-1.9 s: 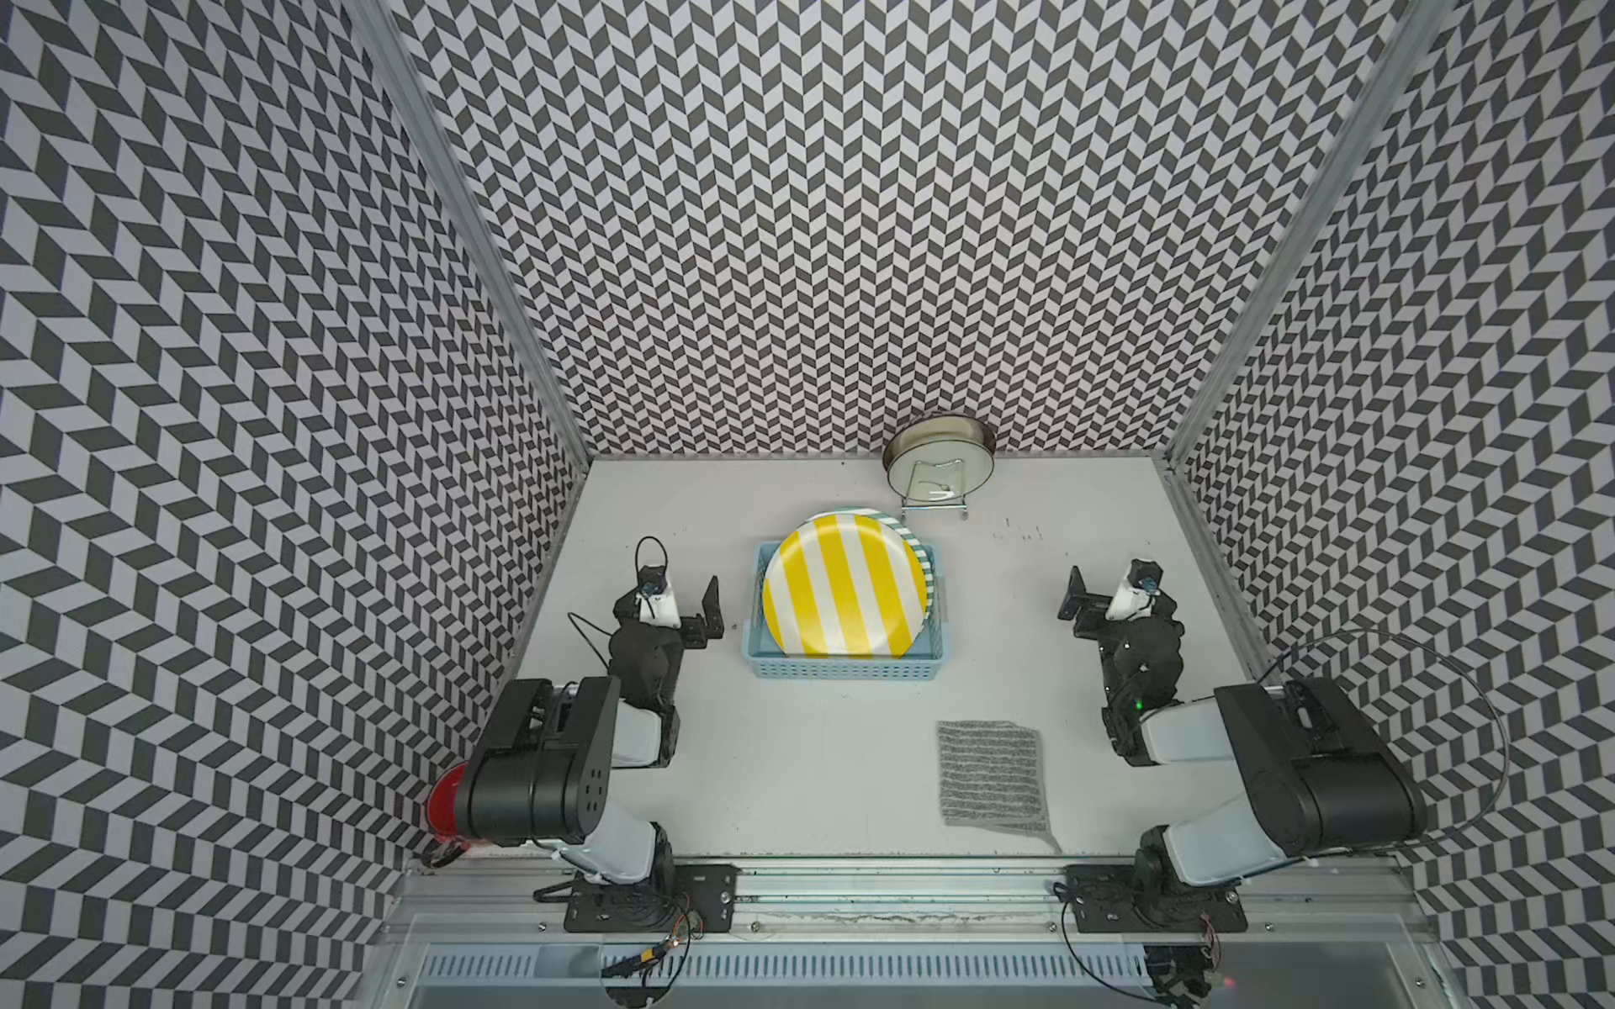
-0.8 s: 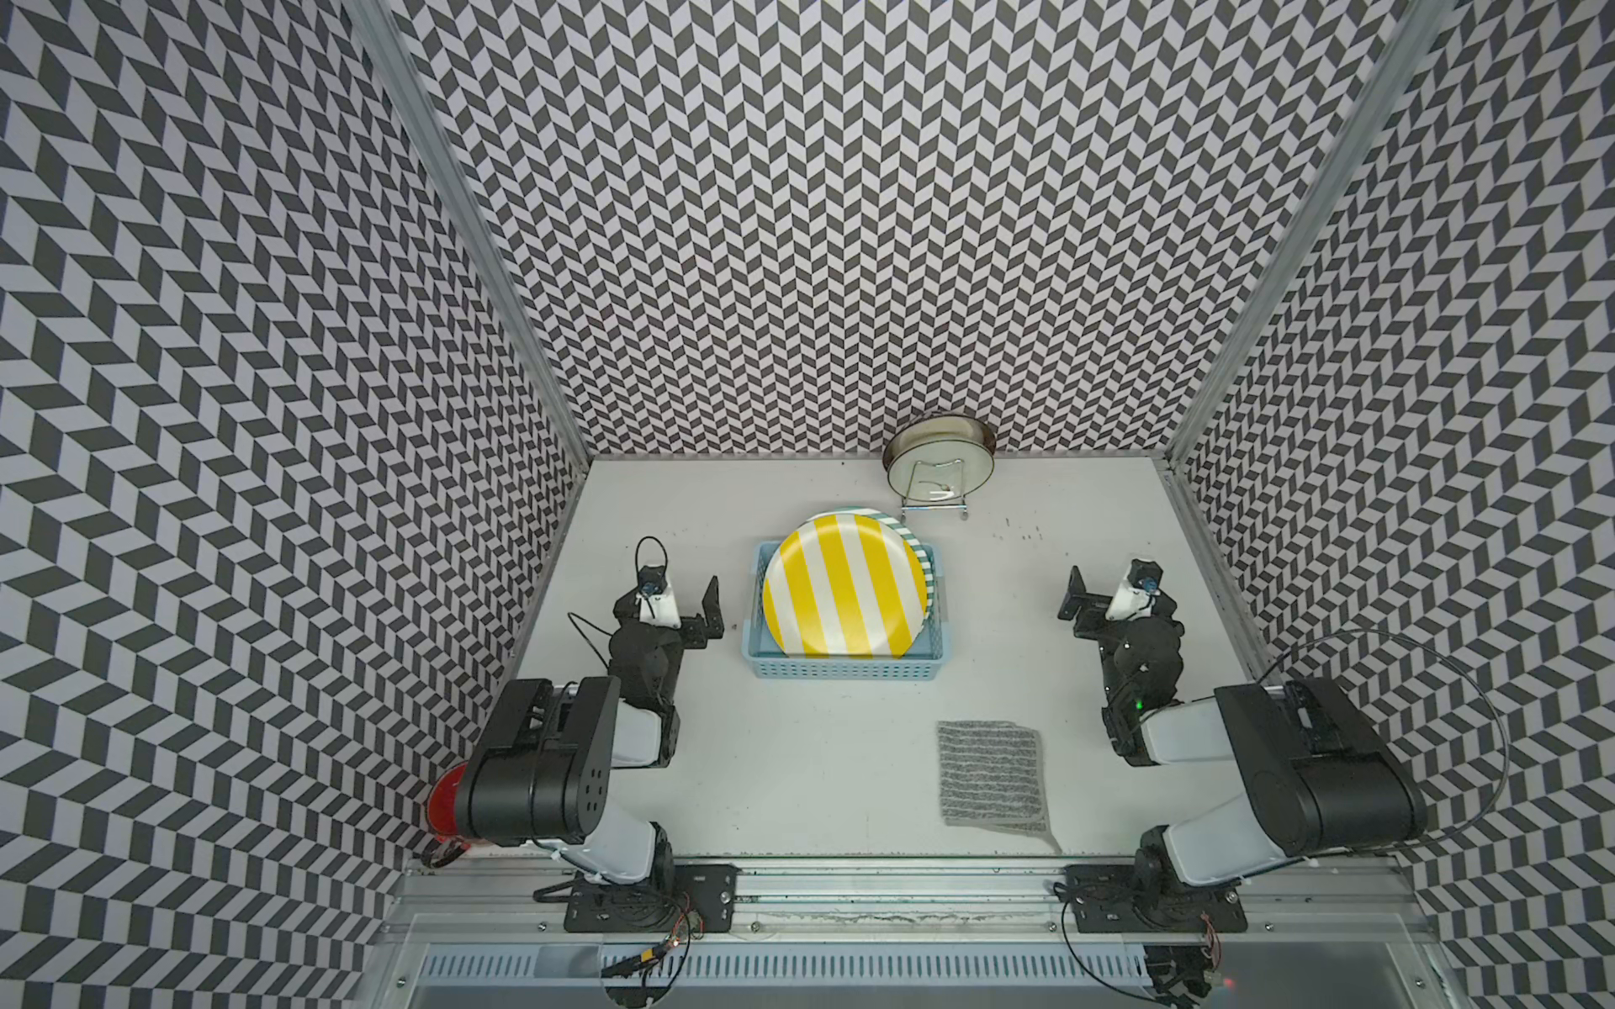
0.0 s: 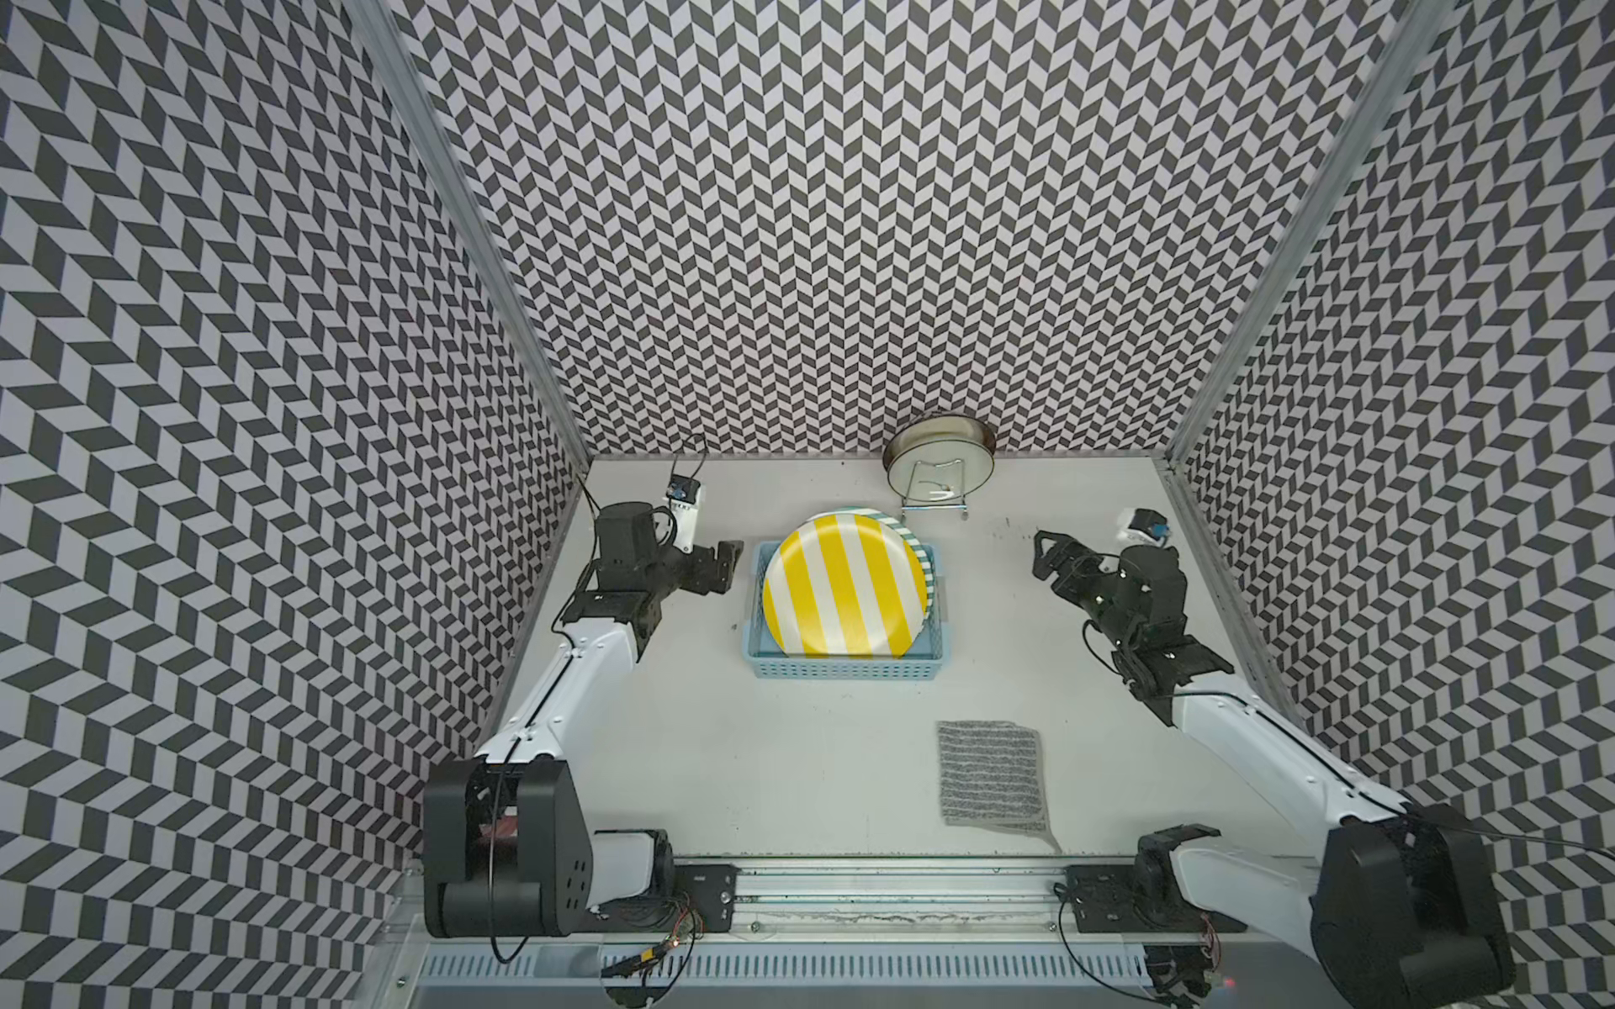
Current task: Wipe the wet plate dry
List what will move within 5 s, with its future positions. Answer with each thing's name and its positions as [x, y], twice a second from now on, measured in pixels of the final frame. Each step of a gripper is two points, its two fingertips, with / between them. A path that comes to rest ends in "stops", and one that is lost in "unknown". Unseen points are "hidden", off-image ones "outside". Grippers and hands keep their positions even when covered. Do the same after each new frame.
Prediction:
yellow striped plate: [845, 590] [845, 590] [845, 590] [845, 590] [841, 590] [834, 591] [809, 603] [801, 605] [813, 593] [824, 581] [835, 570]
green striped plate: [853, 585] [853, 585] [853, 585] [853, 585] [853, 585] [849, 586] [822, 603] [815, 608] stops
light blue plastic basket: [845, 613] [845, 613] [845, 613] [845, 613] [845, 613] [841, 614] [812, 626] stops
robot's left gripper: [683, 530]/[739, 546] [744, 584]/[774, 600] [751, 593]/[768, 601] [751, 593]/[768, 601] [751, 593]/[769, 600] [751, 590]/[768, 598] [755, 601]/[772, 608] [756, 602]/[773, 609] [750, 591]/[776, 603] [703, 535]/[750, 552] [738, 555]/[771, 575]
robot's right gripper: [1037, 534]/[1082, 560] [911, 579]/[947, 573] [886, 579]/[919, 571] [892, 580]/[929, 571] [883, 579]/[919, 570] [881, 582]/[909, 575] [867, 599]/[881, 595] [863, 595]/[869, 594] [880, 579]/[882, 579] [921, 550]/[922, 550] [918, 552]/[918, 552]

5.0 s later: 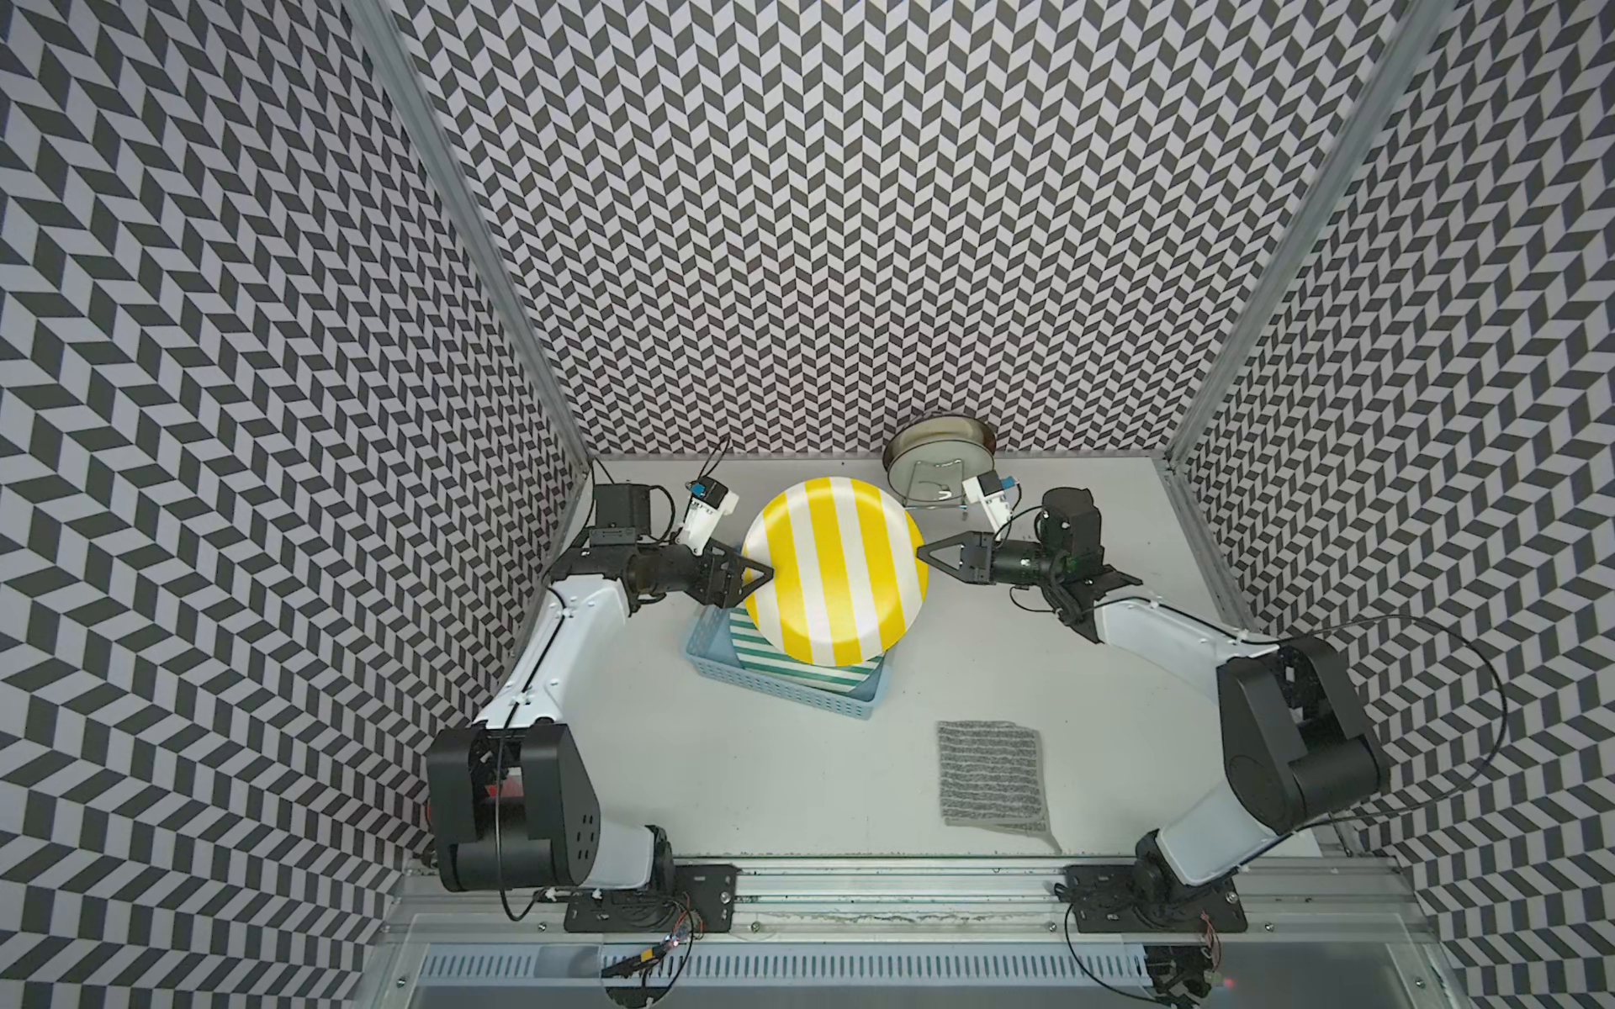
yellow striped plate: [835, 570] [835, 575] [834, 565] [834, 542] [835, 535] [839, 537] [844, 542] stops
grey cloth: [992, 777] [992, 777] [992, 777] [992, 777] [989, 771] [940, 705] [863, 602] [785, 500] [862, 479] [849, 501] [805, 530]
robot's left gripper: [736, 554]/[770, 573] [764, 567]/[773, 576] [770, 568]/[771, 569] [770, 540]/[772, 541] [770, 538]/[772, 539] [769, 537]/[770, 538] [769, 540]/[771, 541] [787, 546]/[789, 547] stops
robot's right gripper: [918, 552]/[919, 552] [918, 554]/[918, 554] [930, 546]/[950, 548] [953, 689]/[994, 692] [965, 755]/[1006, 756] [982, 727]/[985, 727] [945, 550]/[948, 549] [777, 449]/[780, 448] [881, 451]/[884, 451] [884, 474]/[887, 474] [785, 513]/[788, 512]

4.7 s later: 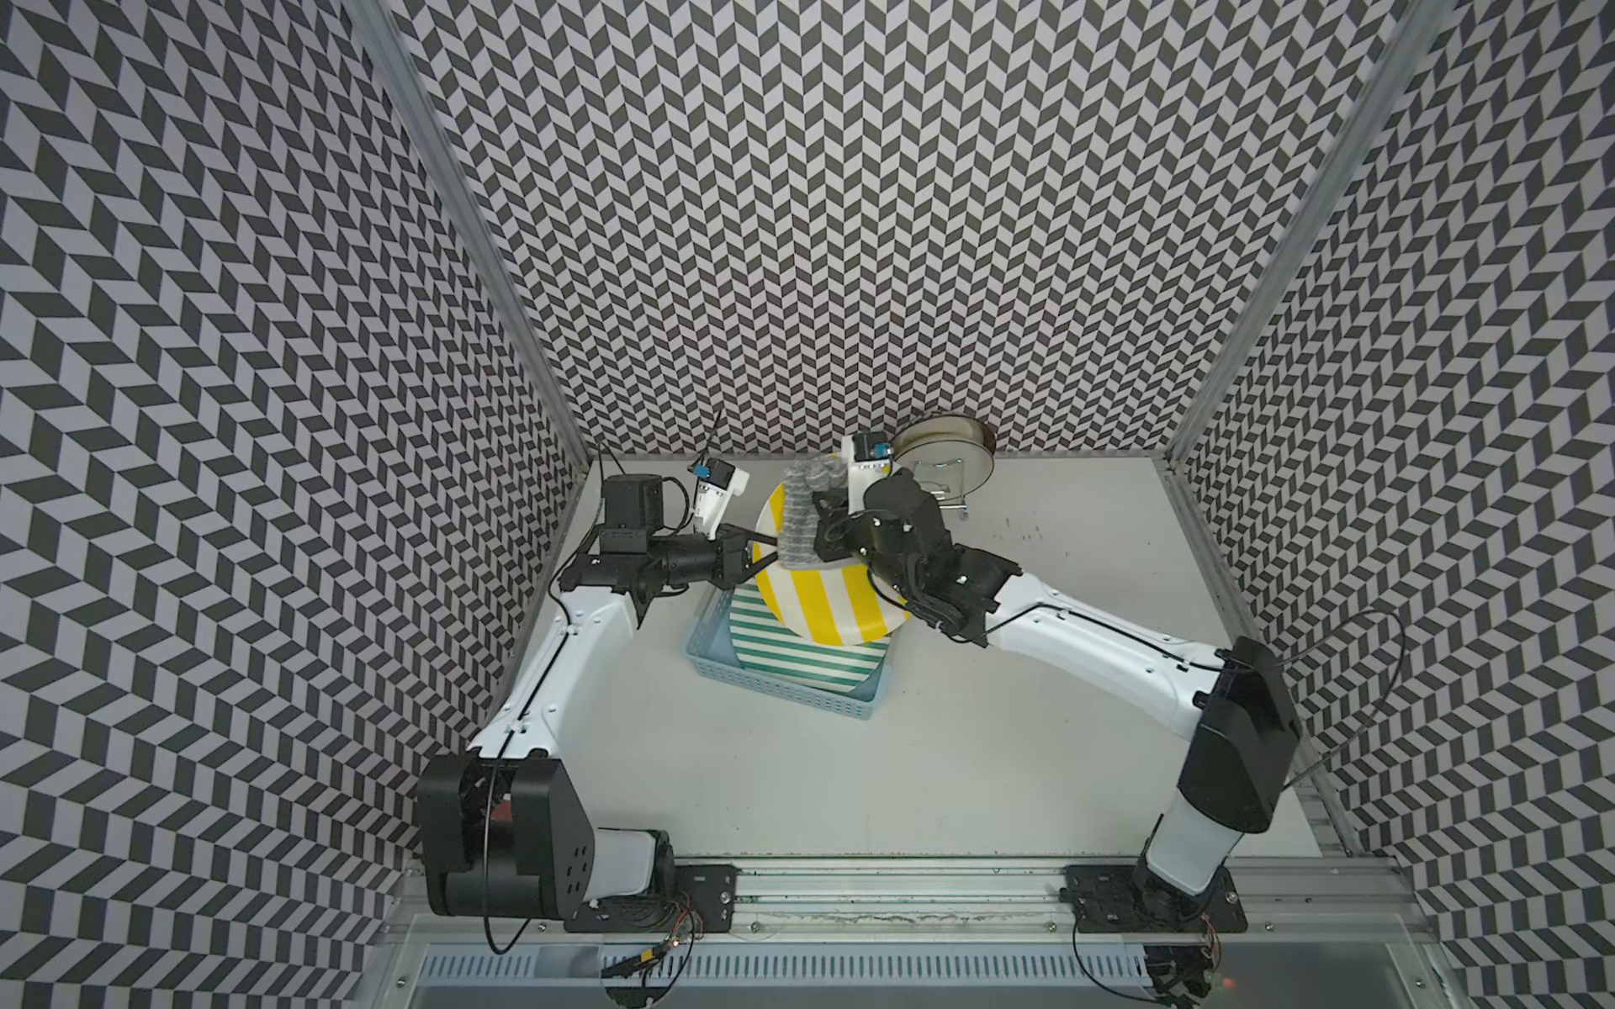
yellow striped plate: [845, 552] [844, 549] [844, 545] [843, 542] [841, 538] [841, 540] [852, 579] [883, 654] [906, 693] [909, 695] [898, 675]
grey cloth: [810, 515] [802, 541] [794, 567] [800, 588] [865, 588] [935, 580] [998, 548] [934, 555] [885, 616] stops
robot's left gripper: [785, 546]/[787, 547] [783, 545]/[785, 546] [780, 542]/[782, 543] [781, 541]/[783, 541] [780, 537]/[782, 538] [779, 539]/[781, 540] [783, 560]/[784, 563] [828, 623]/[828, 627] [848, 651]/[848, 655] [851, 647]/[852, 650] [842, 630]/[843, 633]
robot's right gripper: [817, 494]/[820, 493] [817, 513]/[820, 512] [897, 515]/[900, 515] [778, 570]/[781, 569] [829, 592]/[832, 591] [945, 555]/[948, 555] [1006, 523]/[1008, 524] [909, 530]/[909, 529] [858, 596]/[858, 594] [859, 617]/[858, 615] [864, 608]/[863, 606]

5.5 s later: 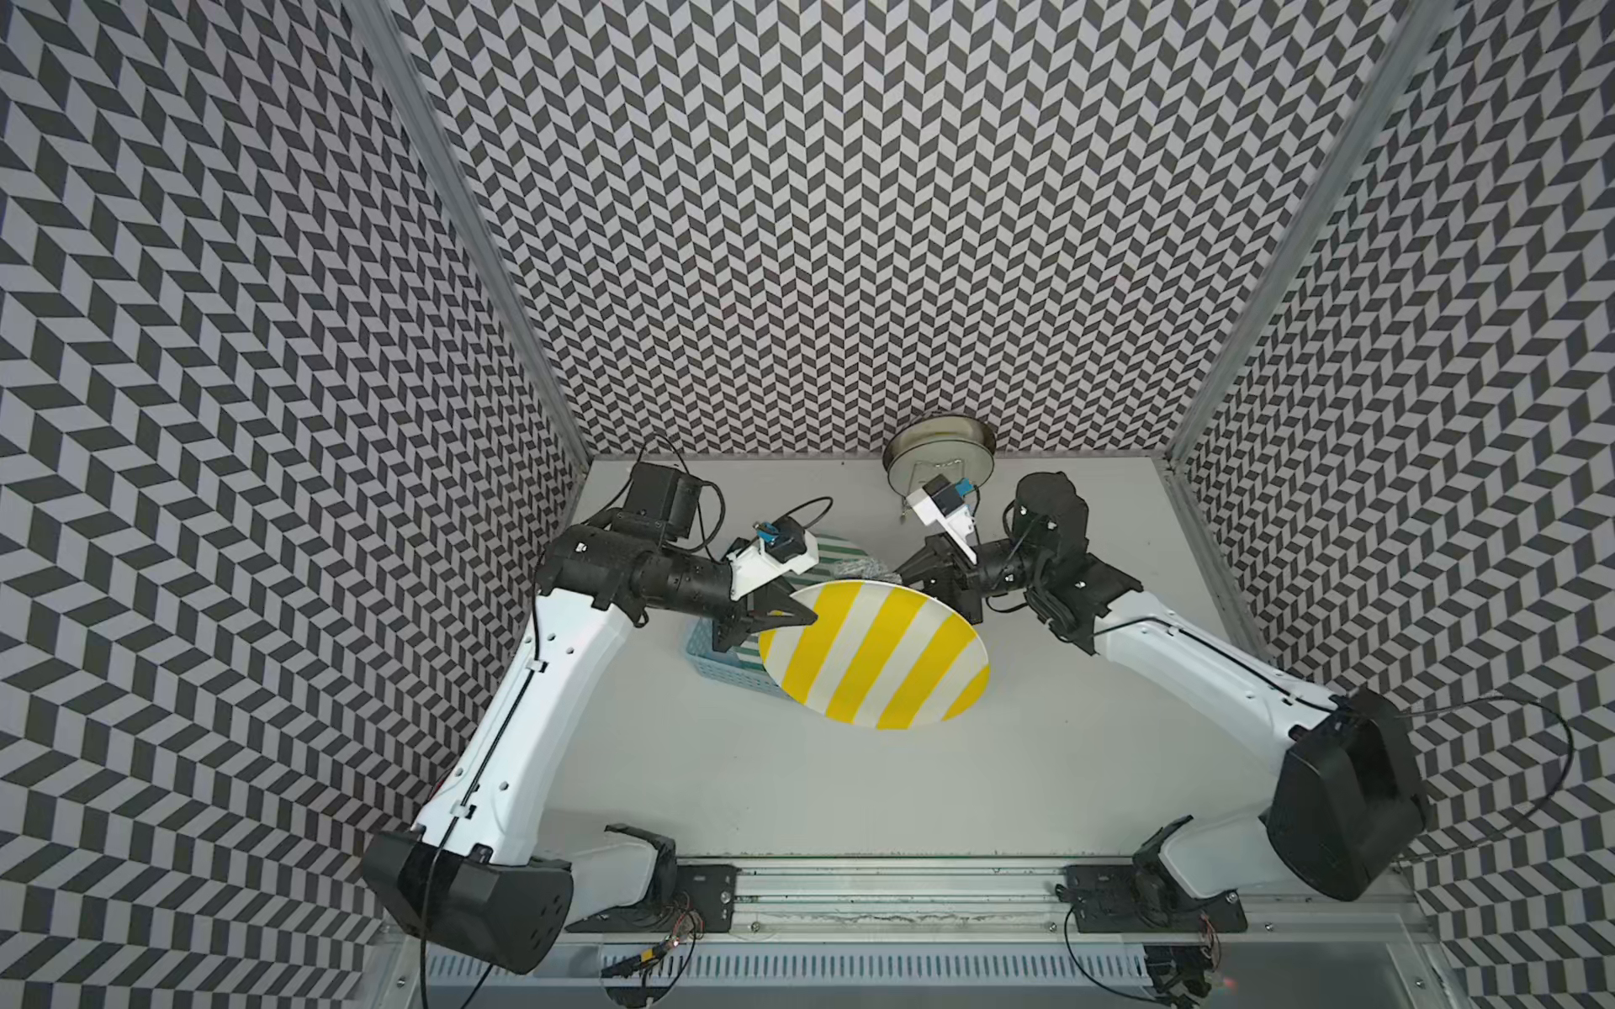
yellow striped plate: [873, 653] [848, 628] [838, 605] [834, 596] [829, 586] [831, 572] [833, 553] [831, 530] [831, 516] [832, 509] [832, 502]
grey cloth: [891, 600] [896, 583] [911, 570] [917, 571] [924, 572] [925, 585] [916, 597] [900, 606] [869, 613] [830, 617] [790, 621]
robot's left gripper: [809, 607]/[809, 610] [783, 586]/[783, 590] [766, 565]/[767, 568] [764, 535]/[765, 537] [758, 518]/[759, 520] [759, 513]/[760, 514] [756, 501]/[757, 501] [745, 484]/[746, 483] stops
robot's right gripper: [874, 599]/[874, 596] [886, 575]/[885, 572] [893, 563]/[893, 561] [895, 568]/[895, 566] [914, 558]/[914, 557] [921, 558]/[921, 557] [912, 566]/[912, 565] [884, 578]/[885, 577] [869, 577]/[870, 576] [816, 586]/[818, 585] [783, 587]/[786, 585]

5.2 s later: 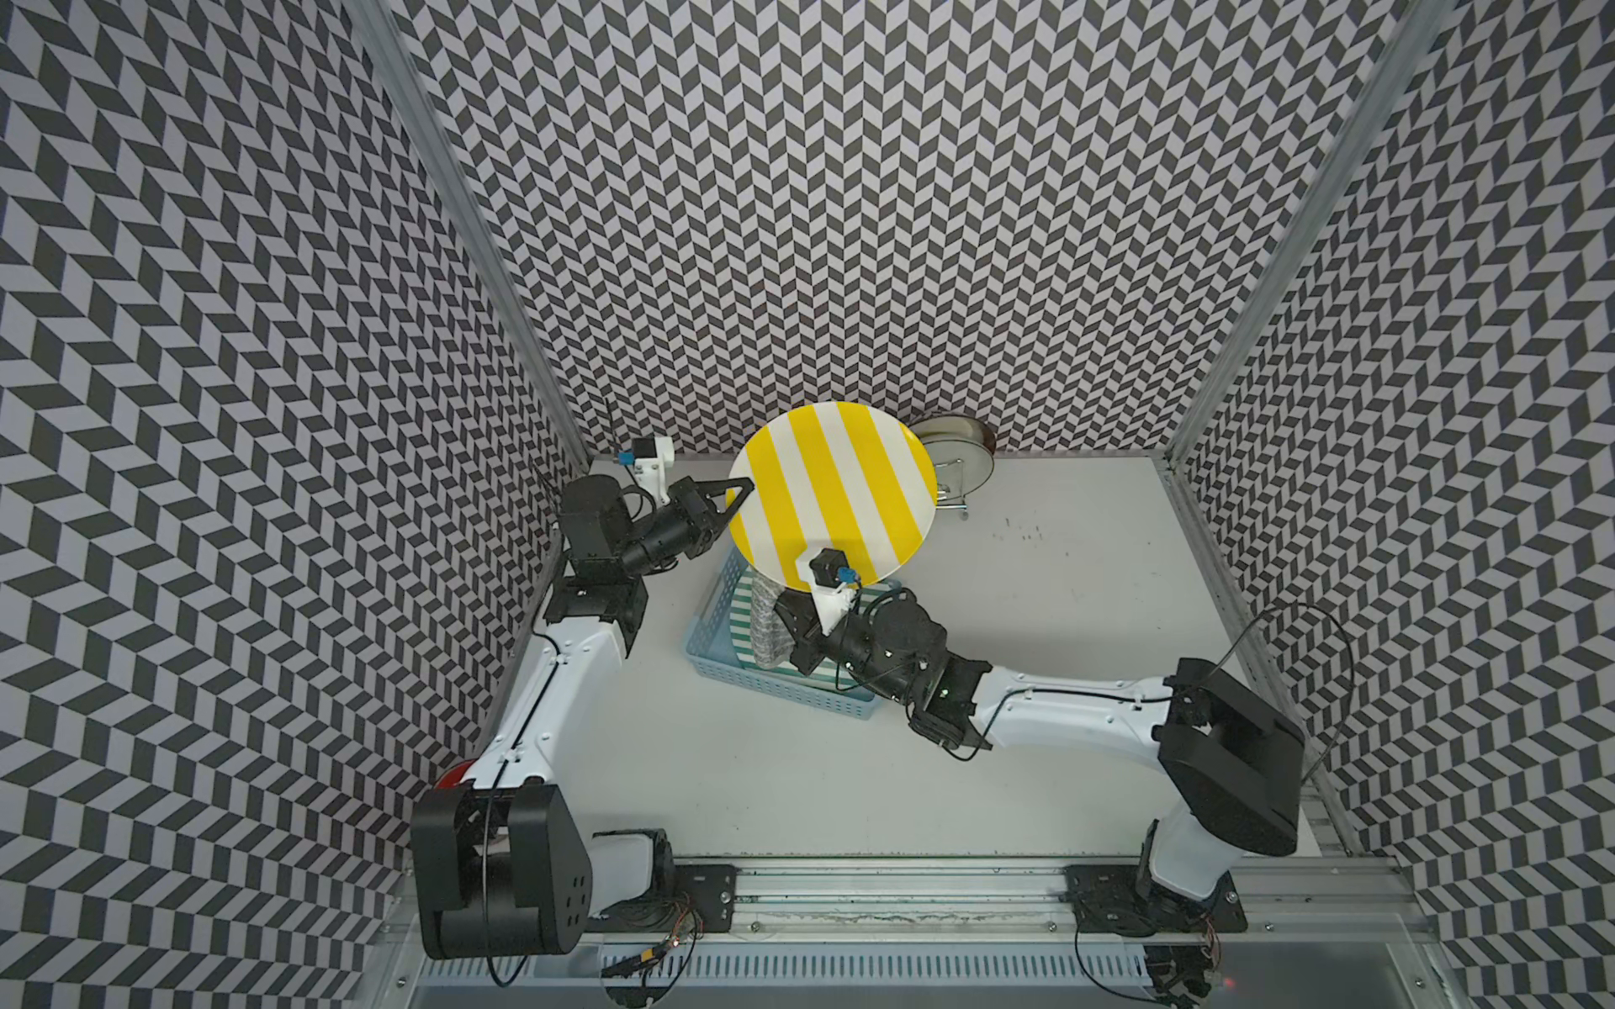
yellow striped plate: [833, 499] [839, 502] [839, 497] [835, 501] [831, 513] [826, 525] [837, 549] [852, 576] [918, 582] [1059, 555] [1096, 572]
grey cloth: [775, 623] [749, 605] [766, 590] [825, 612] [901, 661] [977, 709] [992, 718] stops
robot's left gripper: [750, 487]/[751, 486] [753, 490]/[754, 489] [757, 486]/[758, 484] [754, 490]/[755, 489] [750, 475]/[751, 475] [753, 487]/[754, 487] [772, 512]/[773, 513] [794, 533]/[795, 534] [777, 494]/[802, 522] [672, 489]/[727, 504] [642, 548]/[701, 553]
robot's right gripper: [765, 588]/[768, 586] [741, 575]/[744, 573] [765, 583]/[768, 581] [869, 544]/[872, 543] [982, 644]/[985, 644] [964, 664]/[1009, 668] [968, 588]/[997, 581] [939, 610]/[948, 600] [974, 567]/[975, 567] [1111, 578]/[1112, 581] [1124, 613]/[1124, 616]

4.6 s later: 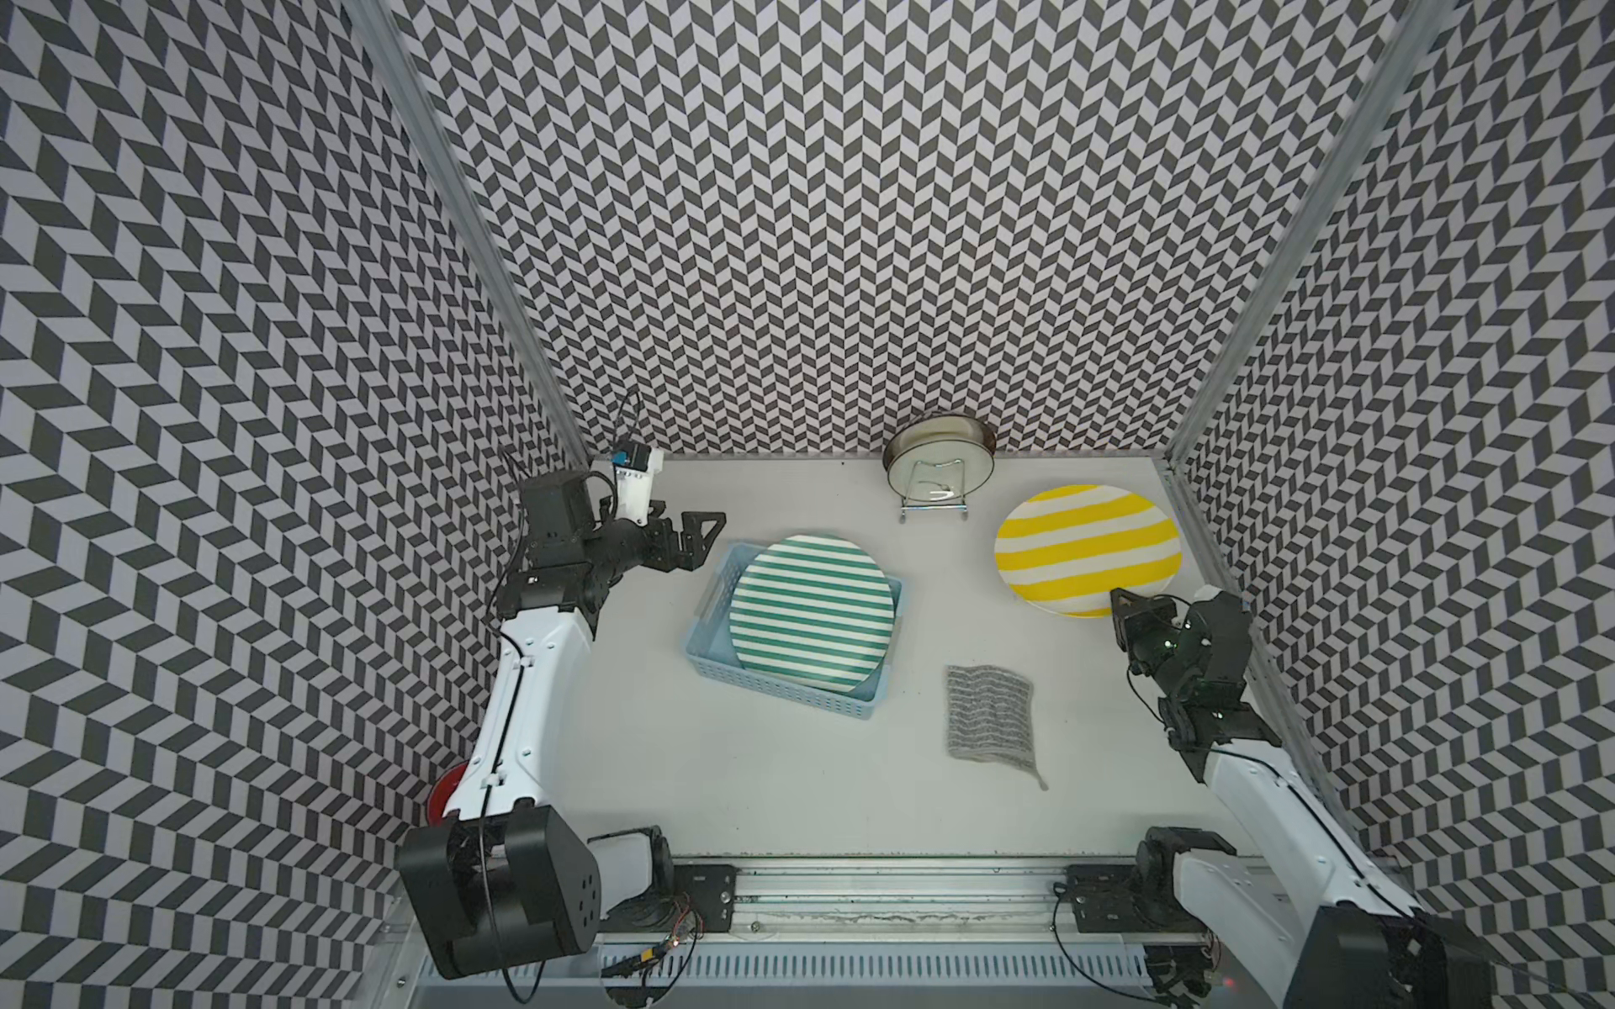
light blue plastic basket: [800, 631] [800, 631] [800, 631] [805, 631] [821, 631] [838, 631] [838, 631] [841, 631] stops
robot's left gripper: [665, 506]/[721, 518] [635, 551]/[692, 554] [630, 588]/[675, 591] [644, 614]/[689, 619] [685, 621]/[727, 634] [686, 616]/[729, 631] [688, 613]/[731, 626] [692, 614]/[734, 627] [699, 618]/[740, 631] stops
robot's right gripper: [1115, 591]/[1116, 594] [1121, 614]/[1121, 617] [1122, 601]/[1125, 624] [1112, 592]/[1128, 644] [1095, 593]/[1121, 641] [930, 571]/[969, 570] [864, 584]/[909, 567] [872, 590]/[918, 571] [872, 588]/[919, 569] [880, 593]/[908, 585] [882, 588]/[889, 586]

